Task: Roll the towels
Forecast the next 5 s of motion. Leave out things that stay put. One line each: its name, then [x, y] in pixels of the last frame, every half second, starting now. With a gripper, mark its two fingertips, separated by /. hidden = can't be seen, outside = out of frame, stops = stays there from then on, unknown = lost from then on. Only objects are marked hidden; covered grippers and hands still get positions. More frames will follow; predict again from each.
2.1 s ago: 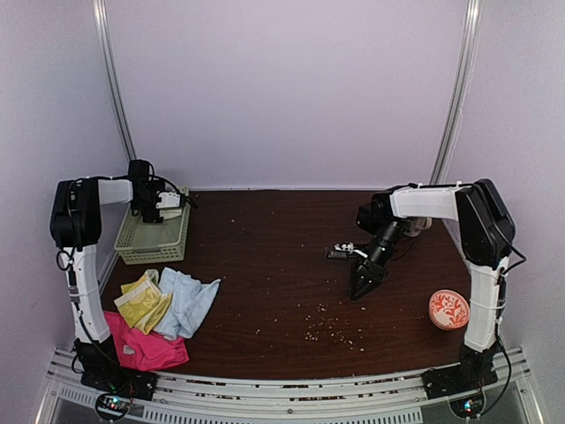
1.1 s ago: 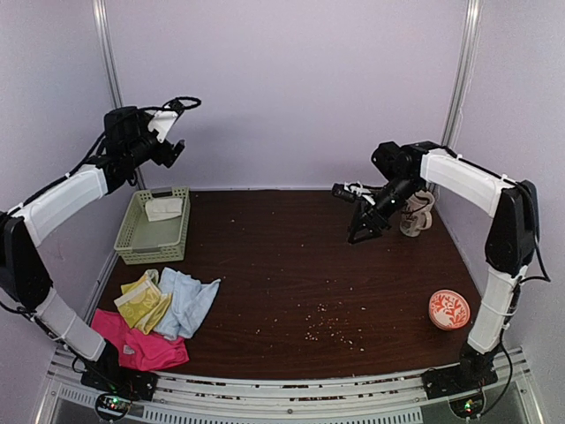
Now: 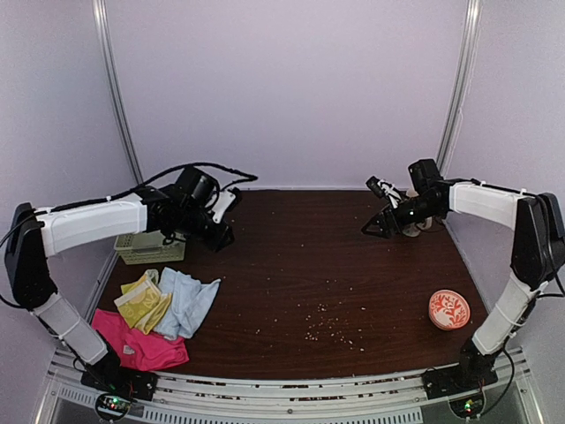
light blue towel: [186, 303] [186, 303] [186, 303] [197, 293] [292, 242] [316, 248] [314, 261] stops
robot's left gripper: [225, 236]/[232, 240] [214, 281]/[225, 288] [204, 278]/[220, 288] [225, 280]/[225, 280] [317, 175]/[317, 175] [266, 262]/[280, 283] [245, 197]/[275, 219] [227, 191]/[257, 195] [255, 213]/[274, 219] [282, 220]/[297, 226] [286, 231]/[297, 236]
robot's right gripper: [362, 230]/[371, 221] [363, 238]/[370, 229] [363, 245]/[368, 237] [358, 247]/[363, 239] [362, 224]/[366, 217] [371, 217]/[376, 210] [366, 199]/[372, 190] [315, 284]/[315, 271] [293, 300]/[293, 290] [291, 290]/[292, 272] [296, 309]/[297, 287]

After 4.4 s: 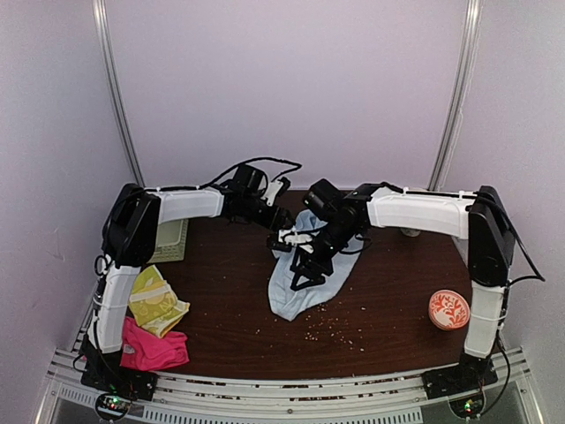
light blue towel: [314, 261] [314, 261] [314, 261] [314, 260] [313, 259] [301, 229] [297, 235] [301, 260] stops
robot's left gripper: [280, 219]/[294, 225] [285, 231]/[297, 236] [281, 228]/[293, 237] [294, 225]/[305, 238] [288, 217]/[288, 218] [256, 162]/[256, 162] [204, 161]/[204, 161] [210, 242]/[210, 242] [211, 238]/[211, 238] stops
robot's right gripper: [293, 290]/[293, 271] [294, 305]/[295, 286] [308, 316]/[303, 289] [306, 302]/[304, 296] [314, 281]/[314, 281] [355, 196]/[355, 196] [414, 210]/[415, 209] [408, 255]/[414, 240] [415, 293]/[419, 276] [414, 301]/[418, 284] [413, 292]/[414, 289]

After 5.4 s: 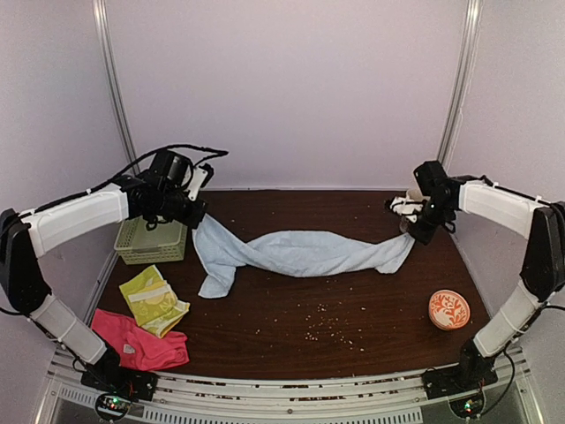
light blue towel: [298, 254] [293, 196] [285, 233] [294, 261] [305, 287] [305, 287] [305, 287] [306, 283] stops
robot's left gripper: [202, 212]/[202, 212] [178, 147]/[178, 147] [136, 164]/[136, 165] [198, 207]/[198, 207] [195, 190]/[207, 194] [203, 249]/[205, 250] [199, 298]/[199, 298] [181, 308]/[191, 313] [172, 296]/[187, 300] [177, 315]/[178, 316] [159, 307]/[163, 307]
robot's right gripper: [413, 234]/[413, 233] [431, 167]/[432, 167] [458, 175]/[459, 175] [418, 202]/[419, 200] [414, 188]/[429, 177] [409, 248]/[418, 233] [411, 294]/[413, 284] [422, 283]/[423, 275] [426, 277]/[428, 269] stops

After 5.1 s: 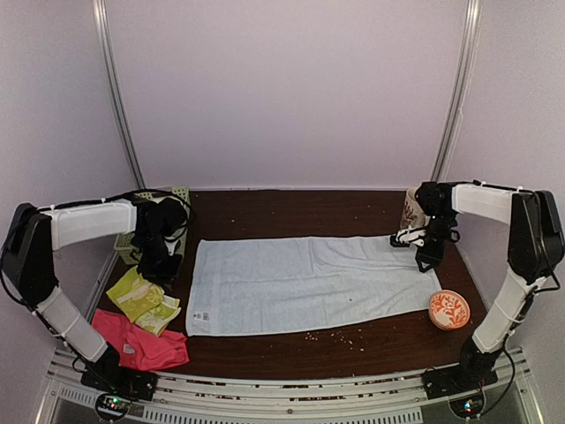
cream patterned mug: [416, 213] [416, 212] [416, 209] [417, 204] [419, 202] hidden hidden hidden hidden hidden hidden
robot's left gripper: [167, 286]/[172, 287] [204, 255]/[204, 255] [218, 256]/[218, 256] [218, 260]/[218, 260] [213, 244]/[225, 246] [209, 240]/[222, 242] [208, 239]/[221, 242] [202, 242]/[217, 244] [198, 244]/[213, 245] [199, 239]/[213, 240] [199, 242]/[209, 244]
robot's right gripper: [421, 270]/[424, 259] [412, 230]/[416, 226] [410, 227]/[413, 223] [411, 222]/[413, 219] [405, 225]/[410, 220] [404, 231]/[410, 225] [405, 236]/[413, 230] [405, 236]/[409, 234] stops

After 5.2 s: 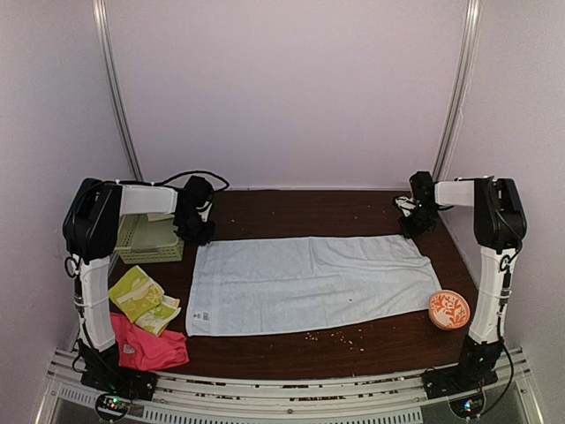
light blue towel: [308, 284] [307, 282] [305, 270] [305, 272] [305, 279] [305, 289] [305, 292] [305, 292] [305, 293] stops
robot's left gripper: [203, 242]/[206, 243] [201, 229]/[201, 229] [190, 218]/[190, 218] [183, 223]/[183, 223] [177, 243]/[177, 243] [176, 266]/[176, 266] [176, 286]/[176, 286] [176, 291]/[176, 292] [175, 283]/[175, 283] [170, 262]/[170, 262] [162, 297]/[172, 299]
robot's right gripper: [405, 235]/[406, 234] [406, 230]/[407, 230] [410, 207]/[411, 207] [420, 216]/[421, 216] [423, 242]/[424, 241] [427, 262]/[427, 261] [432, 270]/[433, 269] [431, 279]/[431, 278] [432, 280]/[432, 280] [433, 284]/[433, 283] [432, 294]/[433, 287]

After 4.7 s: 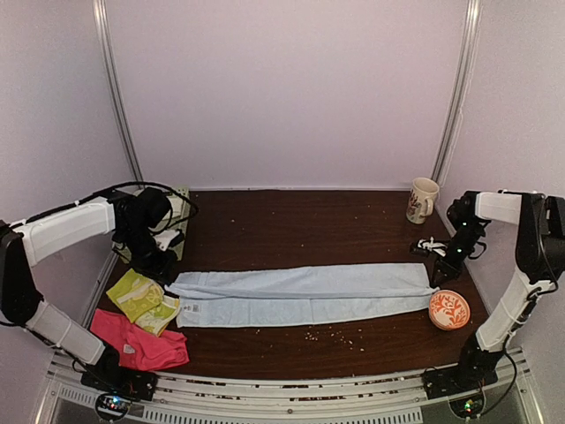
light blue towel: [304, 296] [303, 297] [303, 297] [306, 295] [313, 291] [317, 288] [318, 286] [325, 279] [327, 276] stops
robot's left gripper: [170, 283]/[170, 283] [164, 279]/[175, 281] [170, 264]/[183, 266] [173, 269]/[186, 271] [184, 264]/[195, 266] [209, 270]/[211, 270] [220, 306]/[220, 306] [231, 286]/[231, 286] [225, 273]/[225, 273] [219, 301]/[219, 301] [219, 301]/[219, 301]
robot's right gripper: [432, 286]/[432, 285] [431, 277]/[433, 270] [418, 262]/[425, 257] [420, 265]/[421, 264] [422, 239]/[425, 237] [426, 228]/[451, 220] [424, 257]/[435, 254] [432, 254]/[440, 251] [432, 249]/[443, 247] [432, 258]/[443, 256] [435, 256]/[436, 255]

